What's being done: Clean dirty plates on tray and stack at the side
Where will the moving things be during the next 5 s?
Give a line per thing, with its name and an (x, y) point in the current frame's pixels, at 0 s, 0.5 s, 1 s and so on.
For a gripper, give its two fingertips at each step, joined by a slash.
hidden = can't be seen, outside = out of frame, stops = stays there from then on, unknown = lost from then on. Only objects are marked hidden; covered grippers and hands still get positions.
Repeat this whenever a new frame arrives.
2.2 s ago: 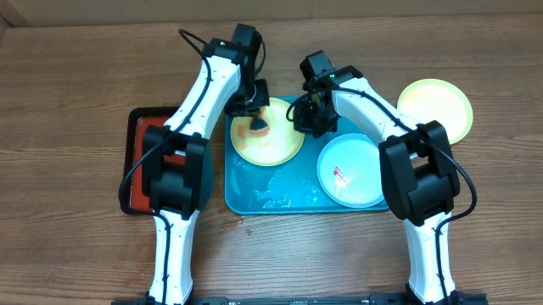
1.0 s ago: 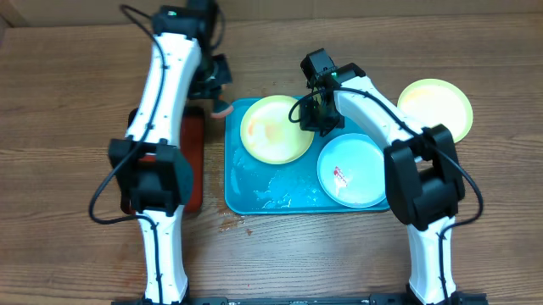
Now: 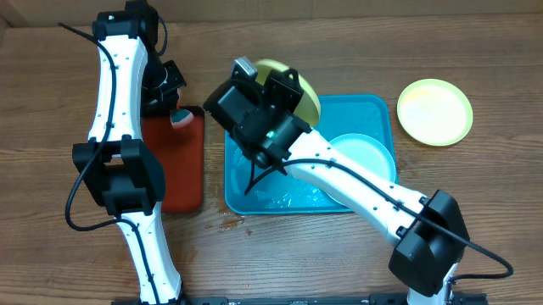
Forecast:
yellow plate: (284, 96) (341, 86) (444, 91) (435, 111) stops
light blue plate: (356, 170) (356, 170) (356, 170) (356, 170) (356, 170) (356, 170) (356, 170) (353, 171) (340, 163) (309, 148) (296, 139)
green and pink sponge: (180, 110) (180, 110) (180, 110) (185, 108) (195, 107) (206, 106) (206, 106) (206, 106) (212, 102) (265, 120) (291, 137)
robot's left gripper: (173, 107)/(173, 107) (173, 107)/(173, 107) (173, 106)/(173, 106) (179, 105)/(179, 104) (185, 102)/(185, 102) (200, 101)/(201, 101) (200, 101)/(201, 101) (200, 101)/(201, 101) (209, 96)/(209, 96) (265, 105)/(265, 105) (296, 132)/(296, 132)
robot's right gripper: (298, 78)/(298, 78) (383, 82)/(383, 82) (480, 113)/(480, 113) (466, 119)/(474, 128) (393, 123)/(403, 126) (360, 138)/(379, 128) (365, 144)/(382, 134) (367, 151)/(378, 145) (368, 149)/(369, 149) (337, 144)/(337, 144) (332, 141)/(332, 141)

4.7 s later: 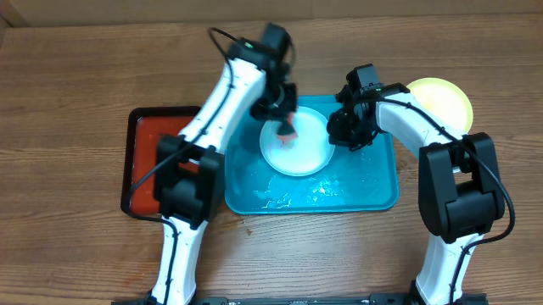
light blue plate: (297, 141) (296, 137) (295, 136) (295, 136) (295, 136) (294, 136) (294, 136) (294, 136) (295, 123) (295, 106) (295, 89)
green and pink sponge: (286, 128) (294, 142) (287, 137) (299, 136) (248, 123) (192, 118) (171, 148) (172, 159) (170, 159) (168, 157) (165, 156)
robot's left gripper: (287, 120)/(287, 120) (292, 136)/(292, 136) (262, 117)/(262, 117) (298, 127)/(298, 127) (253, 127)/(253, 127) (178, 110)/(179, 110) (163, 149)/(163, 149) (162, 160)/(168, 155) (122, 126)/(151, 96) stops
robot's right gripper: (333, 142)/(333, 142) (332, 141)/(332, 141) (331, 140)/(332, 140) (332, 140)/(332, 140) (330, 140)/(330, 140) (331, 141)/(331, 141) (331, 141)/(331, 141) (331, 141)/(331, 141) (338, 125)/(338, 125) (323, 96)/(323, 96) (317, 81)/(317, 80)

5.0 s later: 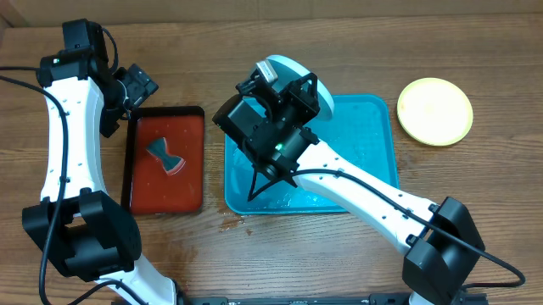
light blue plate: (295, 89) (311, 91) (428, 84) (439, 99) (435, 111) stops
robot's right gripper: (317, 81)/(317, 80) (351, 83)/(351, 83) (467, 102)/(467, 102) (474, 120)/(478, 123) (440, 116)/(466, 144) (396, 140)/(434, 154) (384, 166)/(424, 175) (377, 163)/(415, 163) (379, 177)/(419, 165) (392, 169)/(435, 162) (394, 171)/(436, 170)

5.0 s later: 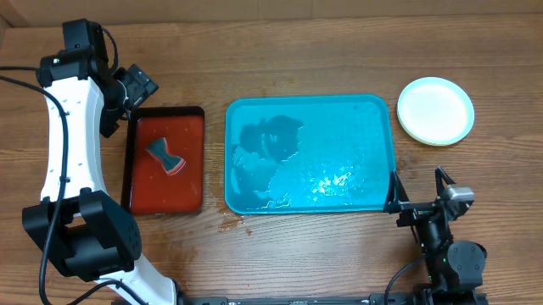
robot's left gripper: (119, 125)/(149, 94) (119, 125)/(149, 94) (119, 127)/(149, 95) (139, 113)/(177, 95) (147, 157)/(192, 155) (146, 170)/(193, 170) (152, 179)/(197, 179) stops

